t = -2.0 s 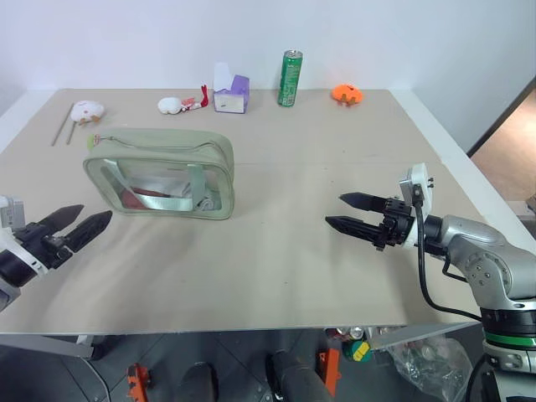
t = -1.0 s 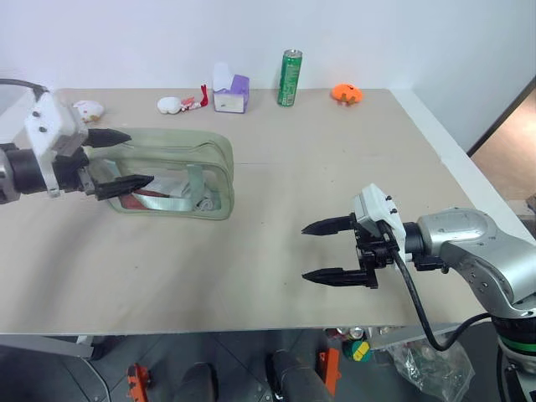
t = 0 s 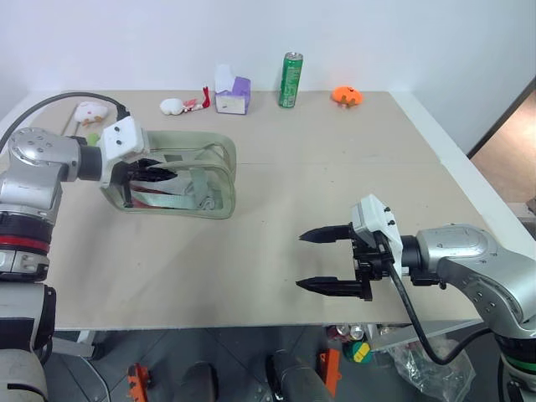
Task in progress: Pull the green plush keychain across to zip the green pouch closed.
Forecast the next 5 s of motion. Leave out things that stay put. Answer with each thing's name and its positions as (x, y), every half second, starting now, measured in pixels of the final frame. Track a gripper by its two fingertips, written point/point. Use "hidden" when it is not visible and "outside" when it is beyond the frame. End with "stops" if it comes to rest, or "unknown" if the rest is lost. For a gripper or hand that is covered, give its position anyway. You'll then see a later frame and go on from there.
green pouch with clear window: (164, 175) (232, 183) (228, 188) (220, 197) (222, 199) (223, 200) (216, 201) (208, 202) (203, 208) (208, 214) (206, 214)
green plush ring keychain: (94, 142) (164, 147) hidden hidden hidden hidden hidden hidden (125, 191) (127, 205) (121, 201)
left gripper: (169, 165)/(178, 175) (234, 180)/(241, 190) (234, 170)/(240, 179) (220, 186)/(226, 195) (218, 196)/(224, 205) (219, 207)/(225, 218) (212, 203)/(217, 213) (204, 199)/(209, 208) (209, 200)/(215, 208) (221, 203)/(227, 218) (225, 154)/(232, 190)
right gripper: (299, 238)/(296, 283) (296, 231)/(294, 276) (294, 230)/(291, 275) (288, 232)/(286, 277) (285, 232)/(283, 277) (283, 232)/(281, 276) (292, 226)/(289, 270) (301, 221)/(297, 263) (303, 212)/(298, 253) (303, 213)/(298, 254) (305, 202)/(299, 243)

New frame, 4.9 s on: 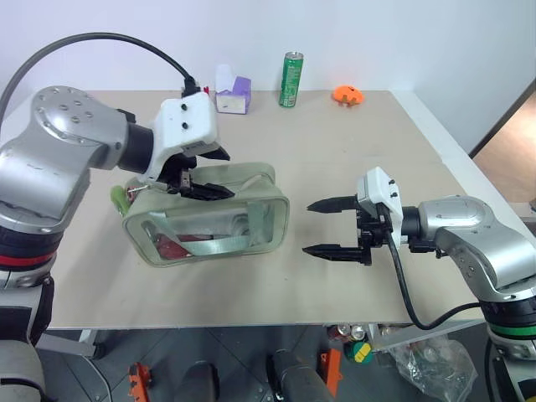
green pouch with clear window: (206, 214) (206, 214) (206, 214) (206, 214) (218, 214) (229, 214) (236, 214) stops
green plush ring keychain: (121, 201) (121, 201) (121, 201) (121, 201) (133, 204) (145, 207) (152, 208) (151, 207) (152, 203) (155, 199) (157, 195)
left gripper: (230, 158)/(235, 195) (205, 137)/(219, 168) (171, 136)/(184, 167) (172, 208)/(171, 245) (136, 201)/(140, 227) (100, 194)/(108, 209) (87, 199)/(99, 205) (129, 208)/(135, 211) (149, 209)/(152, 212) (152, 205)/(155, 208) (155, 201)/(159, 204)
right gripper: (307, 208)/(301, 250) (296, 178)/(289, 219) (271, 183)/(266, 227) (270, 186)/(264, 229) (283, 188)/(276, 219) (295, 190)/(289, 208) (302, 191)/(296, 201) (298, 190)/(292, 200) stops

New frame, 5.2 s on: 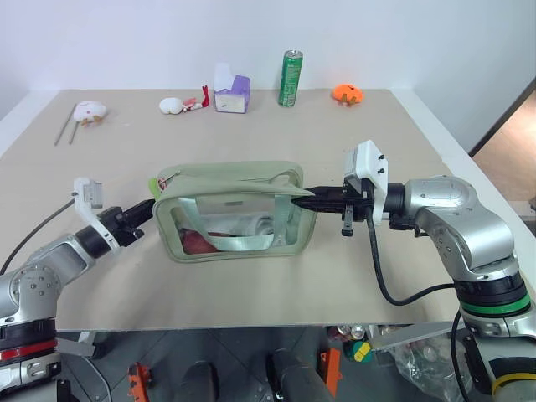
green pouch with clear window: (234, 211) (234, 210) (234, 208) (234, 209) (234, 210) (234, 209) (234, 209) (234, 209) (240, 209) (244, 213) (248, 219)
green plush ring keychain: (157, 193) (180, 177) (207, 156) (211, 152) (197, 145) (219, 164) (219, 165) (219, 165) (227, 162) (233, 167) (236, 175)
left gripper: (157, 199)/(160, 203) (178, 176)/(182, 180) (205, 148)/(209, 152) (202, 131)/(213, 146) (177, 110)/(196, 137) (192, 129)/(209, 157) (143, 176)/(154, 201) (173, 209)/(185, 235) (179, 197)/(187, 208) (183, 199)/(189, 205) (189, 209)/(195, 215)
right gripper: (297, 191)/(291, 200) (297, 190)/(291, 199) (297, 189)/(291, 199) (297, 191)/(291, 200) (297, 193)/(291, 202) (297, 190)/(291, 199) (298, 191)/(291, 201) (298, 191)/(291, 201) (302, 186)/(295, 205) (324, 147)/(311, 177) (325, 111)/(310, 155)

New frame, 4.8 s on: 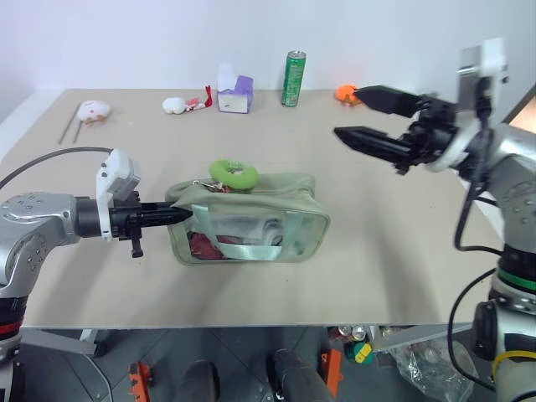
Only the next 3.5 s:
green pouch with clear window: (246, 219) (250, 219) (250, 219) (250, 219) (250, 219) (256, 217) stops
green plush ring keychain: (234, 174) (239, 177) (238, 176) (237, 174) (238, 173) (338, 152) (351, 183) (343, 227)
left gripper: (187, 207)/(193, 214) (192, 212)/(198, 218) (192, 212)/(198, 218) (192, 212)/(198, 218) (193, 213)/(199, 218) (197, 213)/(203, 218) (199, 212)/(205, 217) (201, 211)/(207, 215)
right gripper: (353, 92)/(333, 130) (283, 140)/(276, 193) (270, 151)/(266, 188) (257, 163)/(257, 183) (248, 172)/(250, 180) (351, 146)/(352, 152) (361, 176)/(361, 186) (348, 220)/(347, 235)

